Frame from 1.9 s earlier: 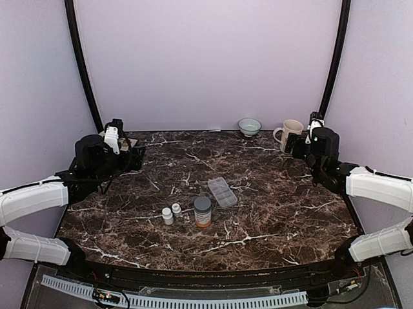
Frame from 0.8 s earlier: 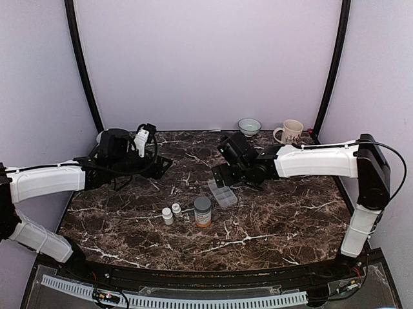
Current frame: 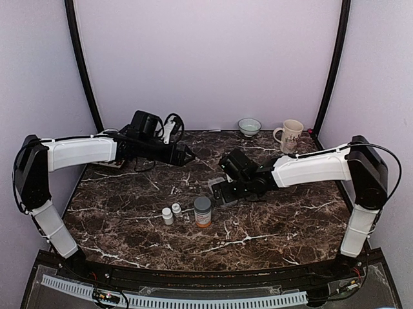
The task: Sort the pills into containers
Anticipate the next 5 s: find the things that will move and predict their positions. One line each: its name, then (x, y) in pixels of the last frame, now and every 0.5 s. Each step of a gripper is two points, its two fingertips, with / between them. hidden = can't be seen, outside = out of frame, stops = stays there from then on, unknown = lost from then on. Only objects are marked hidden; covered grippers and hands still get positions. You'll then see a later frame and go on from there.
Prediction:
clear plastic pill organizer: (223, 192) (223, 192) (223, 192) (222, 192) (220, 191) (217, 170) (215, 155) (212, 151) (211, 149) stops
robot's left gripper: (177, 154)/(195, 157) (178, 157)/(196, 160) (179, 157)/(196, 160) (178, 157)/(195, 160) (180, 158)/(197, 161) (184, 158)/(201, 159) (191, 156)/(207, 154) (197, 154)/(210, 149) (205, 152)/(212, 146) (207, 152)/(210, 148) (203, 154)/(207, 149)
robot's right gripper: (215, 195)/(239, 188) (217, 200)/(240, 192) (216, 203)/(236, 195) (218, 202)/(233, 196) (217, 201)/(232, 195) (215, 183)/(231, 177) (211, 166)/(228, 161) (210, 163)/(227, 159) (207, 159)/(225, 156) stops

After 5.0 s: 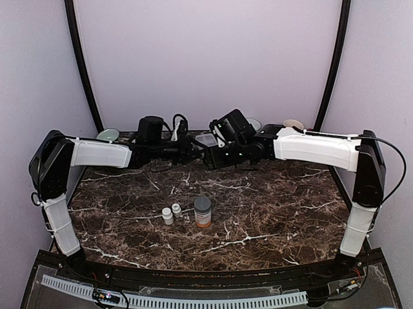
clear plastic pill organizer: (208, 149) (208, 148) (203, 146) (201, 146) (201, 148) (201, 148) (202, 147) (202, 147) (203, 148) (205, 150) (205, 153)
robot's left gripper: (203, 154)/(207, 149) (203, 152)/(205, 149) (199, 146)/(200, 143) (196, 153)/(195, 150) (196, 151)/(195, 148) (197, 151)/(195, 148) (198, 150)/(197, 146) (199, 150)/(197, 147) (199, 151)/(197, 148) (200, 153)/(199, 150) (200, 156)/(199, 153)
robot's right gripper: (205, 160)/(222, 157) (204, 161)/(221, 157) (203, 155)/(223, 152) (221, 138)/(237, 140) (216, 140)/(224, 146) (212, 141)/(217, 147) (210, 141)/(213, 146) (210, 143)/(212, 146) (212, 144)/(213, 147) (214, 146)/(217, 148) (215, 149)/(218, 151)

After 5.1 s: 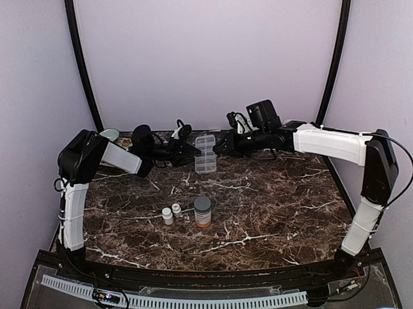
clear plastic pill organizer: (205, 154) (205, 157) (206, 163) (215, 169) (221, 173) (218, 179) stops
robot's left gripper: (200, 157)/(199, 154) (199, 160)/(198, 156) (197, 163)/(194, 153) (194, 165)/(191, 151) (193, 167)/(193, 154) (192, 170)/(193, 157) (192, 170)/(193, 157) (194, 165)/(194, 152) (196, 147)/(206, 137) (197, 156)/(215, 153) (195, 161)/(215, 160)
robot's right gripper: (214, 150)/(218, 151) (214, 152)/(217, 153) (214, 157)/(218, 158) (217, 161)/(220, 162) (215, 165)/(219, 165) (212, 168)/(217, 168) (210, 167)/(218, 167) (208, 167)/(216, 168) (224, 156)/(231, 157) (228, 169)/(233, 170) (226, 175)/(231, 175)

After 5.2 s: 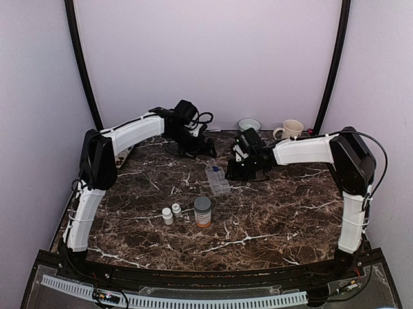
clear plastic pill organizer: (217, 180) (217, 180) (215, 181) (209, 183) (206, 185) (204, 187) (203, 185) (205, 182) (208, 179) (209, 177) (209, 175)
robot's left gripper: (196, 159)/(216, 157) (203, 164)/(223, 163) (200, 165)/(218, 166) (197, 168)/(215, 169) (196, 172)/(210, 174) (198, 168)/(211, 170) (198, 167)/(211, 169) (197, 163)/(210, 165) stops
robot's right gripper: (225, 177)/(230, 178) (222, 181)/(227, 181) (222, 182)/(227, 183) (222, 185)/(226, 186) (221, 186)/(225, 186) (219, 188)/(224, 188) (219, 190)/(221, 190) (221, 188)/(221, 188) (223, 187)/(223, 187) (225, 182)/(225, 182) (226, 181)/(226, 181)

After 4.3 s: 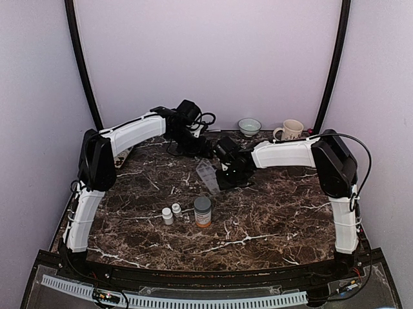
clear plastic pill organizer: (209, 177) (209, 176) (209, 174) (209, 173) (204, 175) (203, 175) (200, 177) stops
robot's left gripper: (195, 157)/(212, 158) (195, 162)/(212, 163) (195, 162)/(210, 163) (187, 167)/(203, 168) (184, 176)/(200, 178) (181, 177)/(196, 179) (175, 174)/(191, 176) (176, 170)/(191, 172) (177, 164)/(193, 166) (168, 154)/(189, 155) (153, 148)/(168, 143)
robot's right gripper: (225, 185)/(225, 185) (225, 182)/(225, 182) (226, 181)/(226, 181) (229, 179)/(229, 179) (225, 179)/(225, 179) (223, 182)/(223, 182) (218, 183)/(222, 183) (215, 185)/(222, 186) (216, 185)/(223, 185) (215, 165)/(231, 163) (206, 167)/(224, 159)

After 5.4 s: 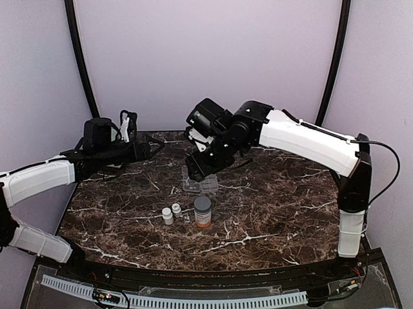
orange pill bottle with grey cap: (203, 212) (203, 212) (203, 212) (203, 212) (203, 212) (203, 212) (203, 212) (203, 205) (206, 185) (202, 170) (196, 156)
robot's left gripper: (149, 149)/(163, 145) (146, 152)/(162, 148) (146, 152)/(161, 147) (146, 152)/(161, 147) (146, 152)/(161, 147) (146, 152)/(161, 148) (146, 152)/(161, 148) (147, 154)/(163, 149) (161, 150)/(172, 145) (173, 145)/(175, 140) (180, 147)/(176, 142)
robot's right gripper: (190, 177)/(209, 168) (192, 200)/(211, 190) (194, 210)/(213, 199) (196, 209)/(214, 199) (195, 210)/(213, 200) (196, 211)/(213, 201) (198, 210)/(211, 202) (199, 207)/(212, 201) (205, 183)/(218, 180) (214, 156)/(225, 158) (206, 144)/(215, 149)

